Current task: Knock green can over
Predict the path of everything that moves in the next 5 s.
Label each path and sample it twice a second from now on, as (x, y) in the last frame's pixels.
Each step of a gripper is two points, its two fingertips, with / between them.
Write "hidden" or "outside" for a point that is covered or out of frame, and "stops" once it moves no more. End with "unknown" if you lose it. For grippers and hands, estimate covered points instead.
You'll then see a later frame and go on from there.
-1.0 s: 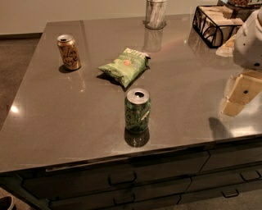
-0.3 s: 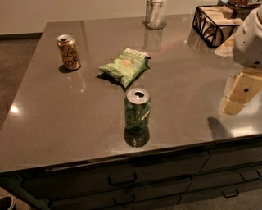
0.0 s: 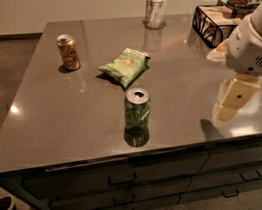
green soda can: (138, 111) (138, 111) (138, 111) (138, 111) (138, 111) (137, 111) (137, 111) (136, 108) (136, 103) (140, 105) (149, 101)
robot gripper: (217, 124)/(208, 57) (193, 133)/(191, 66) (175, 136)/(178, 72) (158, 136)/(168, 76) (142, 136)/(158, 80) (132, 131)/(147, 82) (126, 118)/(132, 92) (124, 114)/(130, 89) (124, 107)/(130, 85) (128, 112)/(133, 90) (139, 110)/(141, 89)

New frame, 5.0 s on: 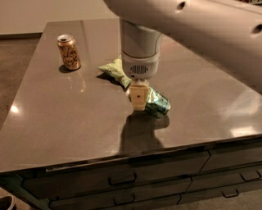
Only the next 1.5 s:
green soda can: (149, 101) (149, 98) (148, 95) (148, 93)
robot gripper: (139, 110)/(141, 89) (140, 106)/(142, 87) (139, 105)/(142, 84) (139, 105)/(141, 81)

